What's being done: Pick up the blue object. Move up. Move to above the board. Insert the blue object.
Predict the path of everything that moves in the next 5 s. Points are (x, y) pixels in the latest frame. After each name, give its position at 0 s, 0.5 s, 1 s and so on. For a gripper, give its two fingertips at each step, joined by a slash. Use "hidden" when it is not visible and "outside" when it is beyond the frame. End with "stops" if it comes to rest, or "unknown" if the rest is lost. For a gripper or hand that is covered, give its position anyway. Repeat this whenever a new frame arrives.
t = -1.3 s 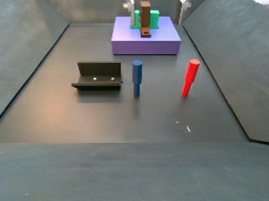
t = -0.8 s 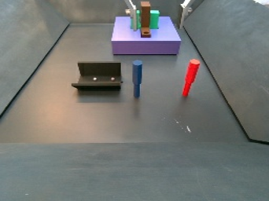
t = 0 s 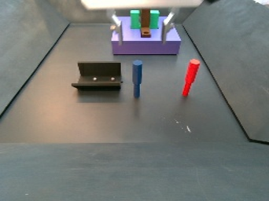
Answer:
blue peg: (137, 78) (137, 78) (137, 78) (137, 78) (135, 76) (135, 74) (134, 72) (135, 50) (136, 15) hidden hidden
gripper: (120, 43)/(159, 42) (114, 62)/(149, 61) (115, 72)/(150, 71) (118, 77)/(151, 76) (126, 75)/(141, 74) (127, 73)/(142, 73) (127, 70)/(142, 70) (126, 54)/(142, 53) outside outside outside

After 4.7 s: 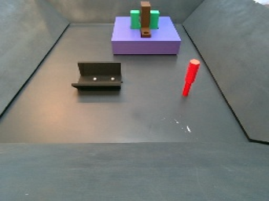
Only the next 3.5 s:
blue peg: hidden hidden hidden hidden hidden (144, 2) (144, 6) (144, 10)
gripper: outside outside outside outside outside outside outside (138, 7)/(147, 6)

